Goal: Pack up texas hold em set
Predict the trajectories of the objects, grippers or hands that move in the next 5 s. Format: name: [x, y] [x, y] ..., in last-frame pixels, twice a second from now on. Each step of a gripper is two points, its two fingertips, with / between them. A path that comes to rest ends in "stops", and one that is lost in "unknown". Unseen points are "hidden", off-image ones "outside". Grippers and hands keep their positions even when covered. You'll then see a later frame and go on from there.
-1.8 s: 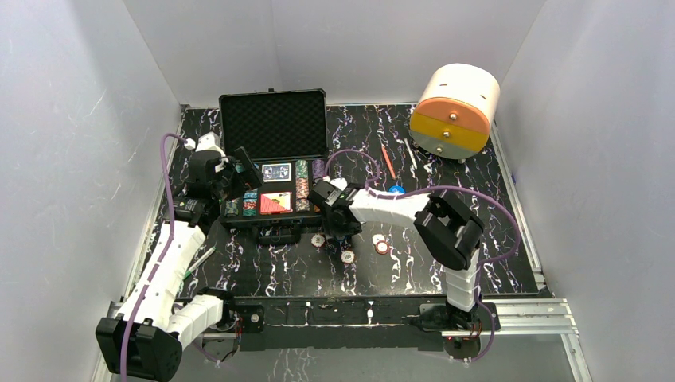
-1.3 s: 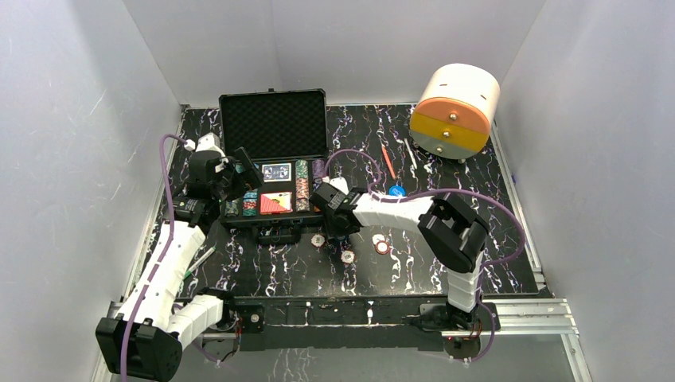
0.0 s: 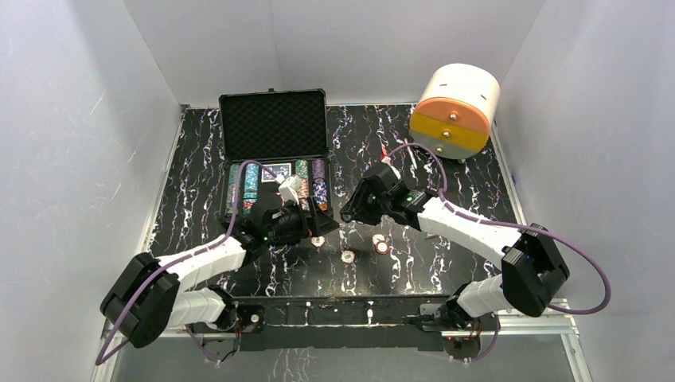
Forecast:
robot's left gripper: [324, 225]/[339, 225] [331, 217]/[339, 216] [336, 215]/[336, 215] [302, 203]/[302, 203] [248, 216]/[248, 216] [242, 215]/[242, 215] [246, 215]/[246, 215] [247, 215]/[247, 215] [247, 209]/[247, 209] [245, 216]/[255, 199] [234, 212]/[254, 188]
robot's right gripper: [343, 210]/[353, 216] [335, 210]/[345, 217] [334, 210]/[343, 218] [347, 199]/[366, 212] [360, 205]/[378, 217] [360, 209]/[378, 221] [357, 206]/[376, 217] [358, 208]/[376, 219] [358, 208]/[377, 219] [358, 209]/[377, 219] [358, 219]/[380, 224]

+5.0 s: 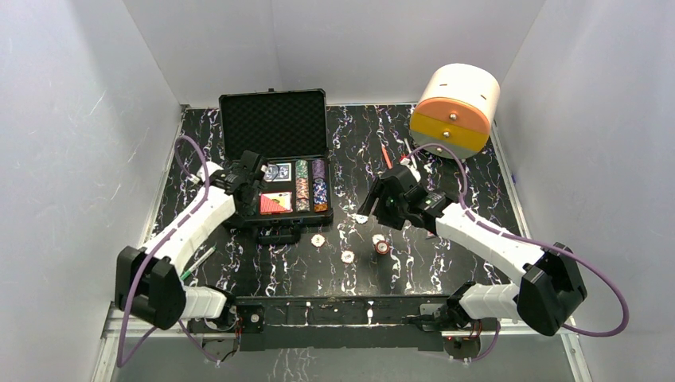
pale pink poker chip: [347, 256] [348, 256] [349, 256] [350, 256] hidden [345, 218] [339, 218] [329, 216] [285, 175] [273, 152] [271, 152]
robot's left gripper: [239, 215]/[254, 191] [238, 204]/[263, 185] [240, 192]/[267, 177] [246, 193]/[273, 180] [284, 217]/[306, 211] [321, 223]/[338, 225] [336, 222]/[343, 222] [341, 216]/[341, 216] [308, 206]/[308, 206] [247, 196]/[247, 196] [250, 194]/[250, 194]
robot's right gripper: [359, 211]/[379, 220] [345, 237]/[368, 236] [341, 257]/[360, 252] [344, 255]/[357, 252] [346, 230]/[360, 231] [345, 215]/[356, 221] [341, 212]/[351, 219] [339, 211]/[349, 219] [355, 191]/[374, 206] [363, 199]/[381, 212] [361, 207]/[379, 219]

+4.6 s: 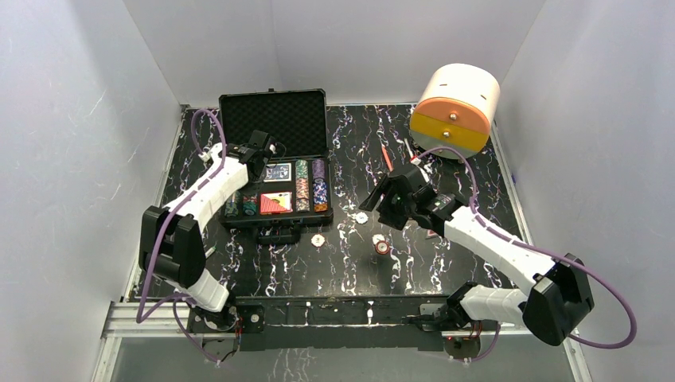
robot's left gripper: [248, 192]/[248, 192] [248, 200]/[248, 200] [249, 203]/[249, 203] [248, 204]/[251, 198] [242, 202]/[254, 185] [215, 175]/[240, 156] [211, 169]/[238, 153] [212, 169]/[240, 153] [217, 175]/[245, 159] [237, 194]/[265, 181] [283, 218]/[301, 213]
robot's right gripper: [361, 205]/[379, 218] [359, 209]/[378, 220] [358, 208]/[377, 219] [358, 208]/[377, 219] [353, 211]/[373, 219] [316, 242]/[340, 236] [313, 244]/[331, 237] [312, 241]/[325, 236] [312, 240]/[324, 235] [330, 244]/[343, 241] [338, 219]/[351, 221]

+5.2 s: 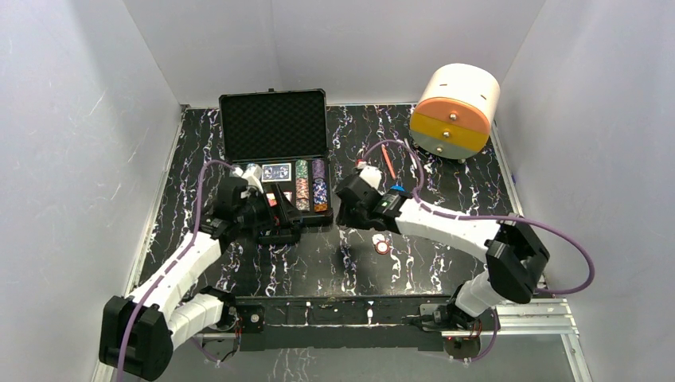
orange-rimmed white poker chip: hidden hidden [335, 220] [328, 217] [311, 207] [281, 181] [258, 160] [258, 157] [255, 156] [257, 155] hidden
robot's left gripper: [283, 219]/[301, 214] [316, 224]/[329, 222] [328, 219]/[335, 218] [334, 218]/[334, 218] [298, 202]/[298, 202] [247, 204]/[247, 204] [243, 202]/[243, 202] [243, 199]/[243, 199] [249, 200]/[249, 200] [253, 202]/[259, 191] [247, 195]/[252, 187]
robot's right gripper: [339, 219]/[351, 221] [336, 215]/[347, 222] [332, 213]/[342, 221] [332, 212]/[343, 221] [351, 201]/[371, 215] [353, 203]/[373, 216] [353, 204]/[372, 217] stops

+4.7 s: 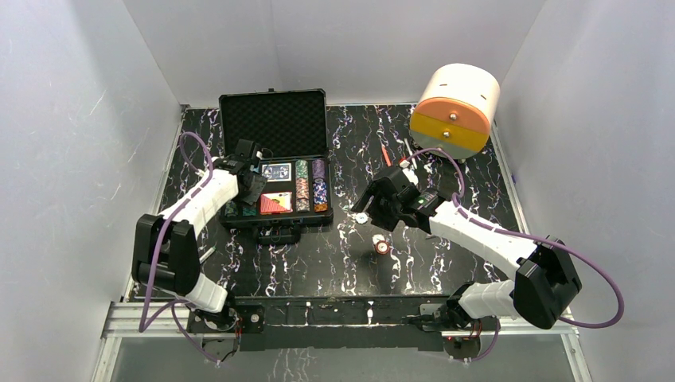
red poker chip: [382, 248] [382, 248] [382, 248] [382, 248] [384, 249] [381, 238] [365, 225] [352, 221] [347, 221] hidden hidden
robot's left gripper: [253, 202]/[259, 191] [247, 195]/[252, 188] [255, 191]/[277, 180] [270, 187]/[291, 182] [271, 186]/[292, 181] [277, 192]/[297, 187] [313, 218]/[329, 217] [335, 222]/[343, 223] [340, 216]/[342, 217] [342, 216]/[342, 216] [329, 208]/[329, 208]
robot's right gripper: [353, 208]/[372, 220] [353, 208]/[373, 220] [368, 228]/[391, 233] [374, 244]/[394, 244] [378, 247]/[392, 246] [373, 233]/[387, 234] [357, 216]/[368, 223] [346, 213]/[355, 222] [341, 212]/[349, 222] [338, 209]/[350, 224] [372, 191]/[388, 209]

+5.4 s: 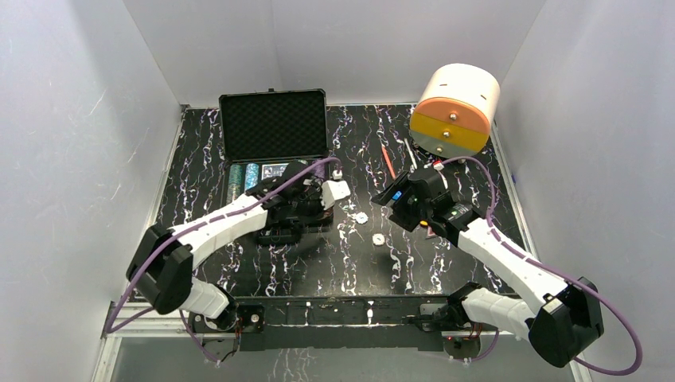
white poker chip: [378, 240] [378, 240] [378, 240] [378, 240] [378, 240] [378, 240] [378, 240] [378, 240] [373, 230] [362, 226] [354, 225]
robot's left gripper: [324, 215]/[324, 215] [319, 214]/[319, 214] [324, 208]/[324, 208] [322, 210]/[322, 210] [320, 201]/[320, 202] [319, 191]/[324, 202] [299, 174]/[320, 181] [303, 199]/[323, 201] [303, 199]/[324, 200] [324, 220]/[342, 221] [345, 226]/[352, 227]
robot's right gripper: [374, 198]/[390, 216] [373, 201]/[389, 218] [372, 201]/[389, 219] [372, 202]/[389, 219] [372, 202]/[389, 219] [372, 204]/[390, 220] [373, 224]/[396, 229] [368, 237]/[387, 237] [371, 237]/[385, 237] [362, 220]/[375, 223] [347, 221]/[358, 228]

